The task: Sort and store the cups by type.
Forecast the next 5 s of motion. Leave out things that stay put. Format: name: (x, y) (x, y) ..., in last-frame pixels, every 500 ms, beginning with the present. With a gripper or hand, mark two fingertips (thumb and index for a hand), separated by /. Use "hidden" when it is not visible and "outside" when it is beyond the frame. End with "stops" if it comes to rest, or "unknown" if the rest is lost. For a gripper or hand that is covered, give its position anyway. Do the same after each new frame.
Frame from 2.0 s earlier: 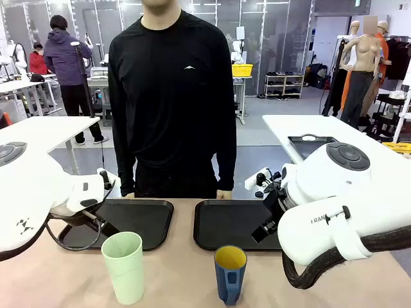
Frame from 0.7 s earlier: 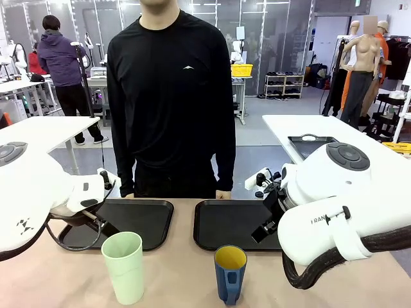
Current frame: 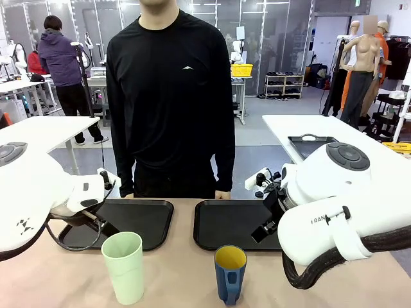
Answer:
robot's left gripper: (116, 237)/(96, 223) (116, 237)/(96, 223) (114, 213)/(93, 199) (104, 176)/(80, 160) (90, 155)/(64, 135) (89, 159)/(64, 139) (88, 180)/(66, 163) (88, 193)/(69, 177) (81, 199)/(61, 185) stops
robot's right gripper: (278, 222)/(256, 238) (278, 222)/(256, 238) (280, 195)/(258, 212) (292, 147)/(266, 170) (300, 132)/(271, 158) (298, 140)/(270, 165) (291, 164)/(267, 184) (292, 177)/(270, 193) (304, 185)/(282, 201) (306, 188)/(284, 203) (306, 188)/(284, 203)

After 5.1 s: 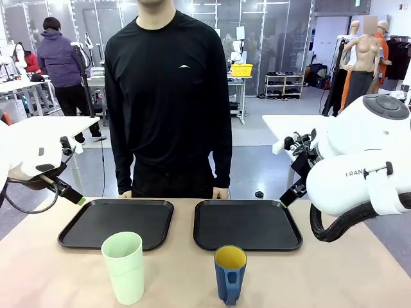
hand on the left: (130, 201)/(127, 206) (107, 107)/(109, 97) (100, 71)/(102, 59) (117, 123)/(111, 127) (135, 176)/(121, 195) (140, 187)/(125, 209) (141, 187)/(126, 209) (142, 188)/(127, 209) stops
hand on the right: (214, 199)/(219, 203) (216, 199)/(222, 203) (218, 198)/(223, 201) (217, 196)/(221, 200) (217, 194)/(219, 198) (218, 195)/(222, 199) (220, 197)/(225, 200) (221, 198)/(227, 201) (222, 198)/(228, 201) (225, 198)/(230, 202) (227, 199)/(233, 203)
robot's left gripper: (82, 202)/(63, 187) (82, 202)/(63, 187) (82, 202)/(63, 187) (82, 202)/(63, 187) (82, 202)/(63, 187) (82, 202)/(63, 187) (77, 208)/(65, 190) (69, 224)/(65, 203) (69, 225)/(66, 204) (42, 234)/(42, 209) (25, 254)/(35, 228)

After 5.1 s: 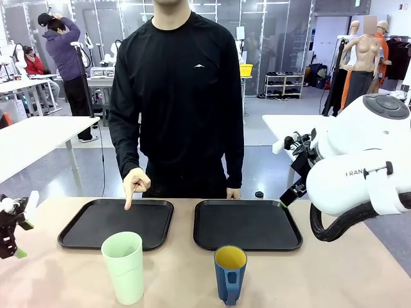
hand on the left: (145, 189)/(127, 209) (145, 189)/(126, 210) (145, 189)/(126, 209) (145, 189)/(127, 209) (146, 188)/(128, 209) (148, 187)/(130, 208) (149, 187)/(131, 207) stops
robot's left gripper: (23, 255)/(32, 229) (29, 259)/(41, 233) (34, 270)/(50, 242) (11, 271)/(33, 244) (36, 269)/(55, 239) (61, 263)/(81, 233) (66, 265)/(85, 235) (77, 277)/(99, 246) (80, 279)/(102, 247) (91, 278)/(113, 249) (101, 274)/(120, 246)

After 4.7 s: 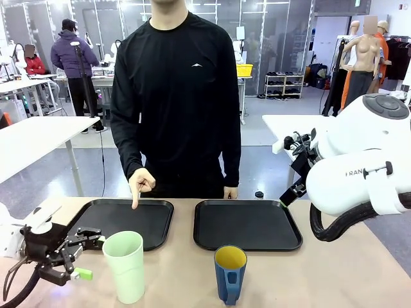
light green cup: (125, 266) (128, 265) (130, 265) (132, 264) (135, 262) (136, 262) (129, 251) (112, 208) (107, 197) stops
hand on the left: (150, 188)/(134, 209) (150, 188)/(134, 209) (150, 189)/(134, 209) (150, 189)/(134, 210) (150, 187)/(135, 204) (147, 178)/(142, 179) (145, 197)/(143, 201) (145, 197)/(143, 201) (140, 192)/(136, 196) (128, 175)/(118, 184) (138, 175)/(122, 194)
robot's left gripper: (93, 275)/(112, 247) (110, 276)/(126, 248) (120, 279)/(136, 252) (125, 283)/(143, 256) (130, 279)/(146, 255) (139, 277)/(146, 265) (126, 275)/(141, 250) (112, 229)/(124, 206) (107, 216)/(117, 194) stops

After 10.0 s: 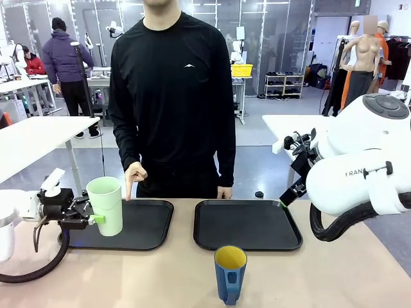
light green cup: (107, 205) (108, 204) (113, 201) (116, 204) stops
hand on the left: (143, 178)/(127, 200) (143, 178)/(127, 201) (143, 178)/(128, 201) (146, 176)/(130, 198) (142, 186)/(133, 196) (140, 194)/(136, 196) (141, 196)/(136, 198) (141, 197)/(136, 199) (141, 198)/(136, 200) stops
robot's left gripper: (105, 220)/(114, 202) (107, 218)/(115, 201) (112, 215)/(120, 198) (117, 218)/(123, 202) (116, 217)/(122, 201) (114, 215)/(120, 198) (109, 215)/(115, 198) (91, 227)/(99, 209) (74, 236)/(83, 216) (68, 237)/(77, 215) (67, 238)/(77, 216)

